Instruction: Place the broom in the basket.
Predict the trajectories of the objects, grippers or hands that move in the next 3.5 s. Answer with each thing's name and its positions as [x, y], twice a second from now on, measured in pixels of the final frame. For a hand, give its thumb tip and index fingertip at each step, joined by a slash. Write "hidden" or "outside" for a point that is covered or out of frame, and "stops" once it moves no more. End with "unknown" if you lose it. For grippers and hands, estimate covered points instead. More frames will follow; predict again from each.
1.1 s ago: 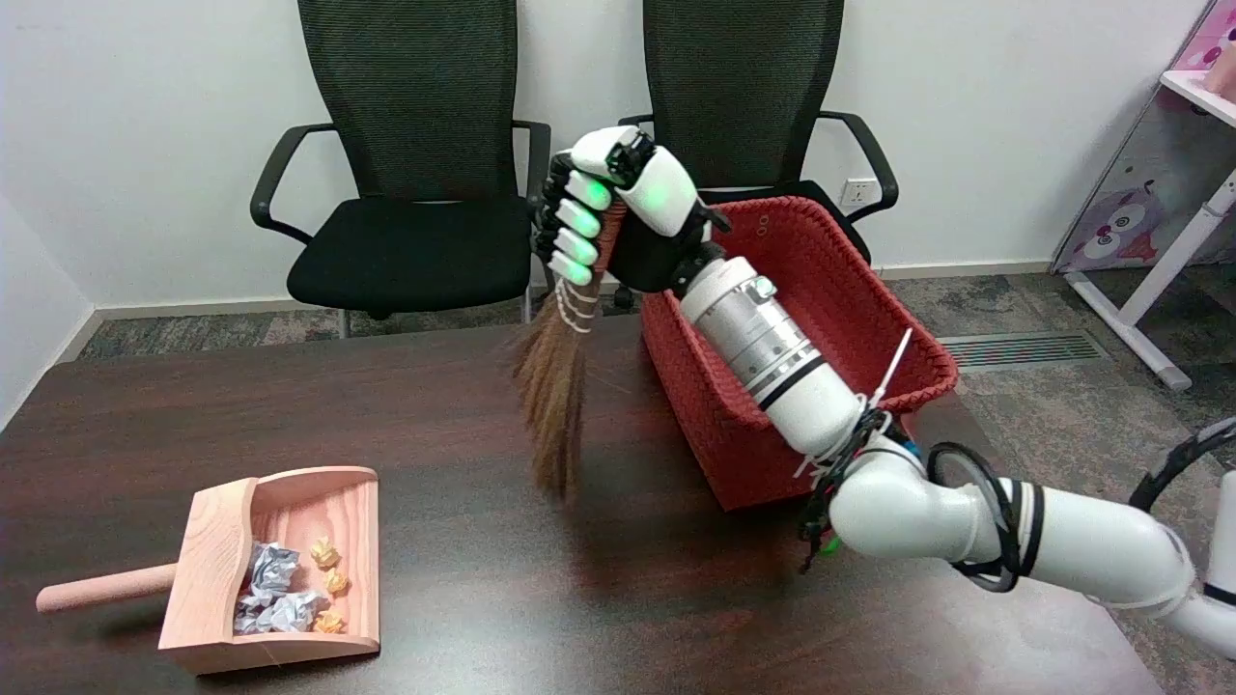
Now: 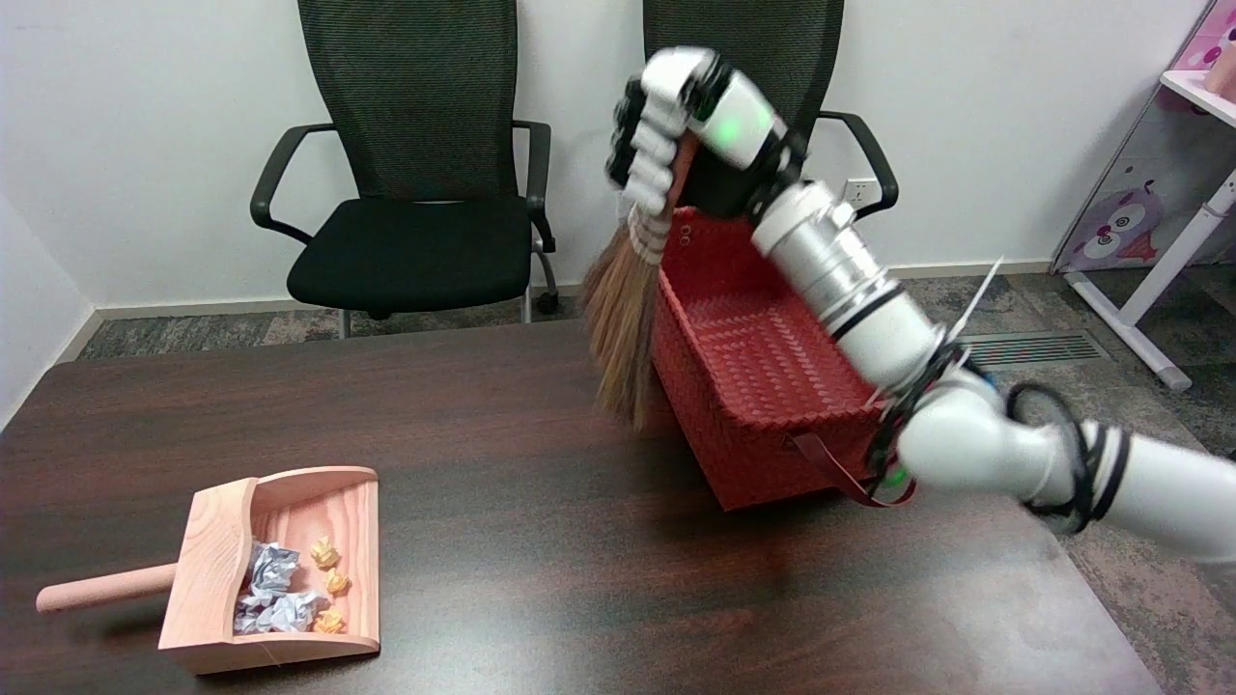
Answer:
small straw broom: [637, 272] [705, 220] [758, 196] [749, 283] [729, 348] [724, 371] stops
five-fingered robot hand: [661, 104]/[680, 131] [739, 57]/[757, 83] [794, 46]/[812, 71] [755, 175]/[775, 202] [701, 262]/[718, 298] [653, 268]/[643, 312] [683, 238]/[649, 251] [714, 207]/[656, 190]

